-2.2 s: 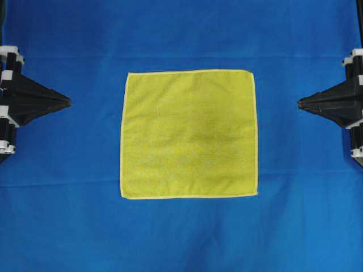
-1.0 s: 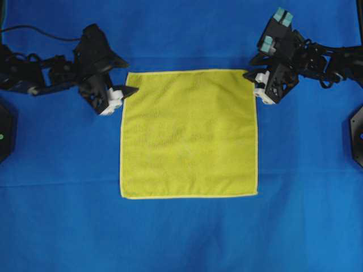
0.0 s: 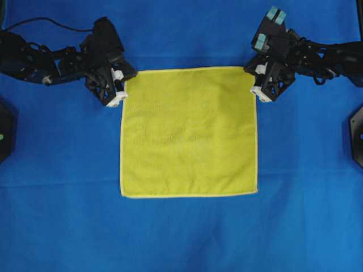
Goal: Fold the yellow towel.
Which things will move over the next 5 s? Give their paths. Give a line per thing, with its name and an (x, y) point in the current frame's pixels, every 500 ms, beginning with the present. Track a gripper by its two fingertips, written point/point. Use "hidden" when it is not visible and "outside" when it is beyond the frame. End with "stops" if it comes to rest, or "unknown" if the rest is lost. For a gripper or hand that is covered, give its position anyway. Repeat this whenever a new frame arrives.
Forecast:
yellow towel: (189, 133) (190, 133) (191, 145) (190, 160) (189, 163) (189, 163) (190, 162) (190, 160) (192, 155) (193, 149) (199, 139)
robot's left gripper: (135, 68)/(137, 71) (137, 63)/(139, 67) (140, 121)/(141, 125) (138, 189)/(137, 194) (139, 192)/(139, 197) (137, 176)/(134, 207) (136, 127)/(139, 154) (134, 123)/(137, 145) (130, 136)/(131, 141) (129, 137)/(129, 142) (138, 149)/(138, 156)
robot's right gripper: (244, 72)/(249, 63) (248, 66)/(252, 57) (245, 113)/(248, 103) (249, 168)/(251, 157) (248, 177)/(249, 166) (251, 186)/(253, 153) (246, 145)/(254, 116) (245, 139)/(254, 113) (248, 137)/(251, 127) (254, 126)/(257, 116) (254, 103)/(258, 93)

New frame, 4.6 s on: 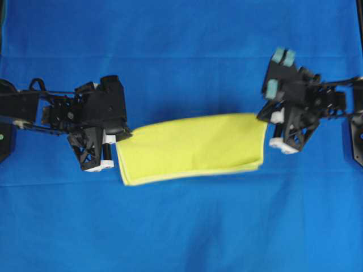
yellow towel: (193, 148) (200, 137) (207, 125) (214, 113) (219, 118) (223, 124) (217, 124) (208, 124) (200, 126) stops
robot's left gripper: (129, 138)/(130, 143) (144, 155)/(143, 162) (203, 179)/(201, 186) (226, 183)/(224, 190) (265, 188)/(263, 195) (224, 183)/(223, 189) (196, 188)/(196, 194) (195, 176)/(190, 208) (173, 164)/(168, 196) (128, 120)/(123, 155) (102, 101)/(99, 137)
robot's right gripper: (256, 122)/(259, 112) (253, 91)/(257, 81) (228, 38)/(234, 28) (212, 30)/(218, 20) (254, 37)/(261, 27) (222, 47)/(227, 37) (191, 53)/(195, 43) (190, 60)/(199, 38) (198, 67)/(210, 37) (229, 97)/(237, 61) (252, 106)/(257, 68)

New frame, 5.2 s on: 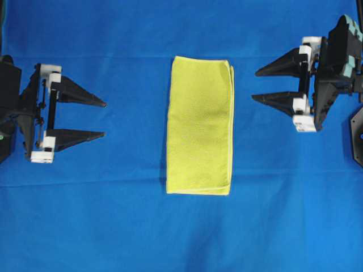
yellow towel: (200, 126) (200, 126) (200, 126) (200, 123) (201, 119) (201, 121) (200, 129) (199, 137) (199, 146) stops
robot's left gripper: (105, 100)/(102, 136) (139, 55)/(146, 85) (170, 40)/(181, 65) (179, 54)/(183, 64) (180, 57)/(182, 61) (182, 40)/(184, 45) (181, 51)/(182, 57) (174, 120)/(175, 125) (172, 167)/(171, 173) (172, 171)/(172, 177) (175, 163)/(171, 190)
robot's right gripper: (251, 104)/(257, 67) (227, 67)/(242, 38) (223, 71)/(238, 46) (227, 69)/(234, 58) (227, 71)/(232, 62) (232, 52)/(237, 44) (232, 59)/(237, 50) (230, 110)/(234, 100) (230, 150)/(234, 140) (227, 158)/(231, 148) (223, 175)/(231, 145)

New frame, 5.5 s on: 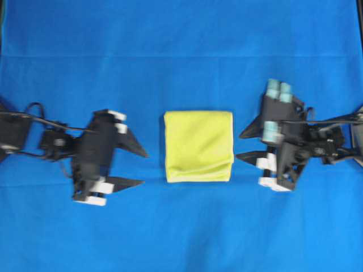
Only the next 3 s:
robot's left gripper: (152, 154)/(145, 186) (91, 127)/(82, 162) (58, 108)/(53, 140) (57, 105)/(53, 137) stops
robot's right gripper: (235, 166)/(241, 131) (279, 137)/(283, 98) (307, 124)/(309, 90) (304, 123)/(307, 90) stops

